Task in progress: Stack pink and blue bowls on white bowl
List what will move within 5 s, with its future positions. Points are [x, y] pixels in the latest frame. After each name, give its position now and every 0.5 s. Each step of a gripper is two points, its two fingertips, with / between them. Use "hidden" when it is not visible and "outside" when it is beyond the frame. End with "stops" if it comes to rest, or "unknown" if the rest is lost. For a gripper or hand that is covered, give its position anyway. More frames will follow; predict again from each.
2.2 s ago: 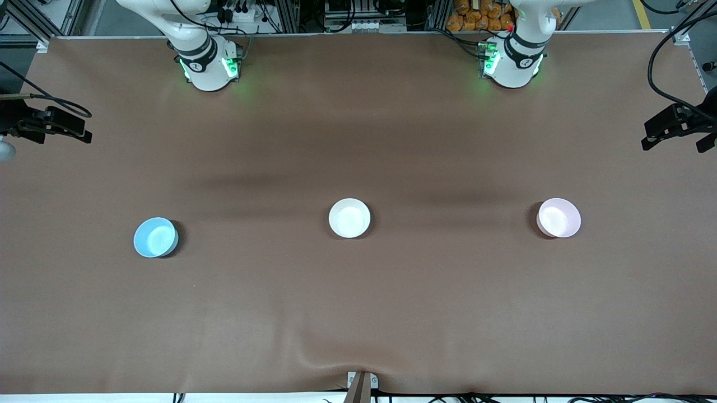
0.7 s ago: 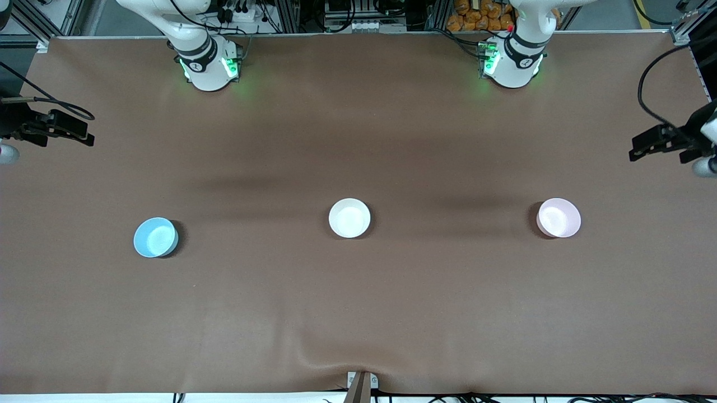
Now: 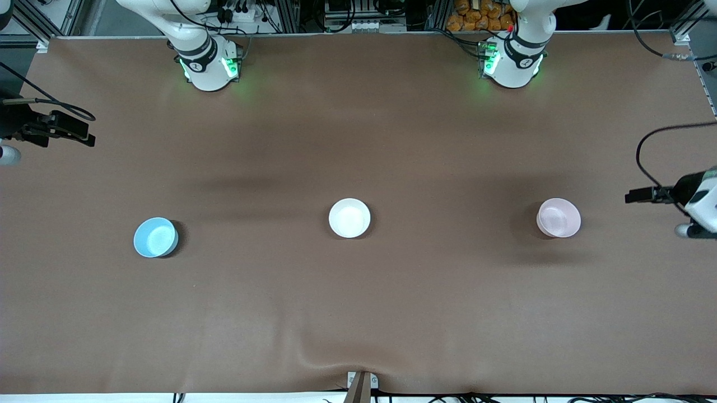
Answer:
pink bowl: [558, 218] [558, 218] [558, 218] [558, 218] [556, 221] [541, 229] [497, 233] [421, 221] [379, 213] [356, 214] [350, 219]
robot's left gripper: [628, 199]/[665, 198] [599, 218]/[631, 219] [583, 219]/[610, 219] [575, 221]/[596, 221] [575, 223]/[580, 223] [564, 230]/[565, 230] [517, 234]/[518, 234] [442, 218]/[443, 218] [396, 209]/[397, 209] [374, 210]/[375, 210] [368, 213]/[369, 213]
robot's right gripper: [50, 143]/[92, 142] [52, 143]/[94, 143] [57, 149]/[99, 148] [66, 187]/[103, 188] [83, 216]/[115, 215] [100, 224]/[130, 223] [107, 226]/[138, 223] [118, 222]/[149, 219] [115, 221]/[146, 219] [117, 225]/[146, 223] [125, 226]/[145, 225]

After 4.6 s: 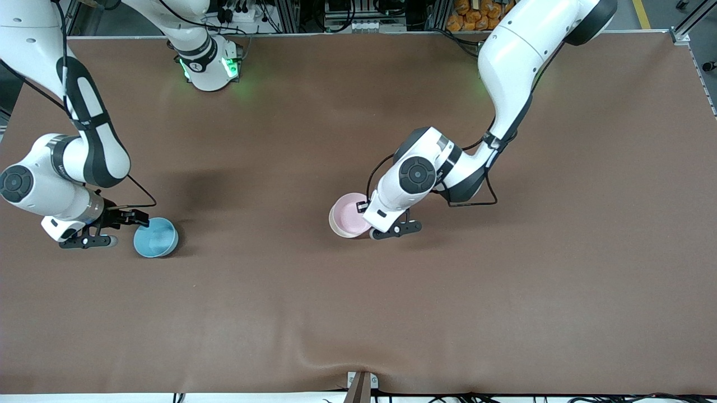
blue bowl: [156, 237] [156, 237] [155, 236] [162, 233] [193, 234] [231, 228] [287, 217] [330, 211] [343, 212] [351, 214] [351, 218]
robot's left gripper: [372, 210]/[373, 210] [367, 214]/[369, 214] [356, 219]/[376, 215] [396, 226]/[428, 216] [465, 233]/[501, 224] [528, 234]/[568, 227] [563, 233]/[605, 228] [615, 173]/[663, 170] [624, 139]/[673, 136] [626, 140]/[675, 137] [630, 141]/[679, 139]
robot's right gripper: [118, 226]/[146, 224] [127, 227]/[146, 226] [139, 230]/[146, 230] [145, 234]/[146, 234] [176, 235]/[177, 235] [215, 228]/[216, 228] [268, 216]/[269, 216] [314, 206]/[315, 206] [326, 210]/[327, 210] [335, 208]/[336, 209] [329, 207]/[342, 211]

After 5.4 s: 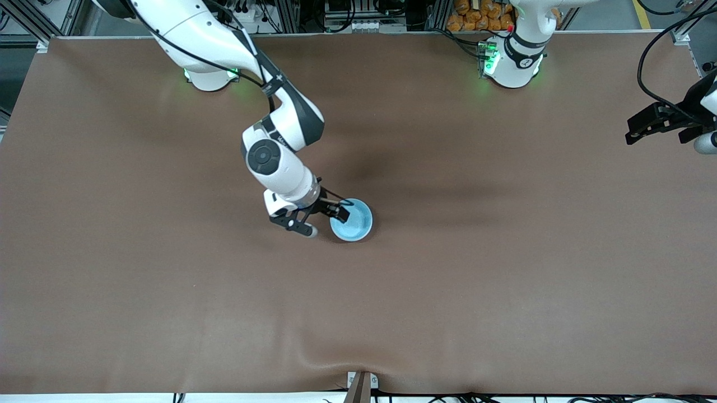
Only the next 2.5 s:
robot's right gripper: [317, 211]/[342, 220] [255, 223]/[284, 228] [158, 193]/[194, 195] [87, 142]/[129, 140] [73, 137]/[116, 136] [50, 137]/[93, 136]

